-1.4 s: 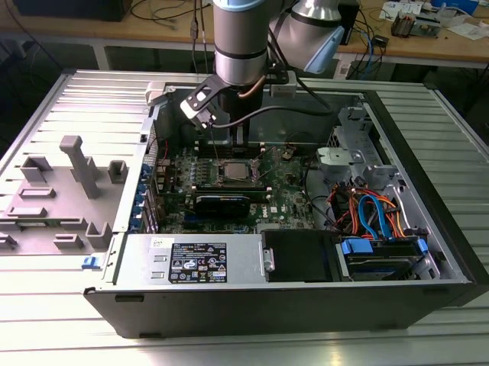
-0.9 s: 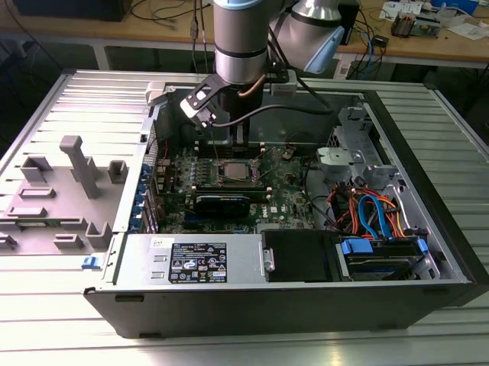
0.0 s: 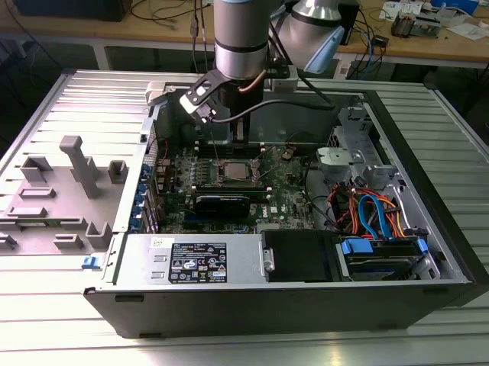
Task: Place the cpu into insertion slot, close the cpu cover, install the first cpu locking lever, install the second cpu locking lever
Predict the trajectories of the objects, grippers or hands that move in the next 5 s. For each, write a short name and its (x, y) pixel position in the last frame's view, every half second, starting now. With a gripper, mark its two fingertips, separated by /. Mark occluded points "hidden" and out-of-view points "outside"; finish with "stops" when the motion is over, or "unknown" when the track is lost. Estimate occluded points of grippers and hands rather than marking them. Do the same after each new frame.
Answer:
gripper: (239, 153)/(239, 153) (239, 152)/(239, 152) (239, 151)/(239, 151) (239, 151)/(239, 150) (239, 150)/(239, 150) (239, 150)/(239, 149) (239, 148)/(239, 148) (239, 147)/(239, 147) (239, 145)/(239, 145) stops

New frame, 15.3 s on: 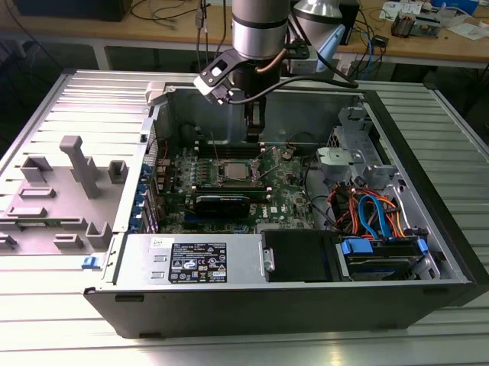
gripper: (252, 141)/(252, 141) (255, 141)/(255, 141) (256, 141)/(256, 141) (258, 141)/(258, 141) (260, 141)/(260, 141) (261, 141)/(261, 141) (262, 141)/(262, 141) stops

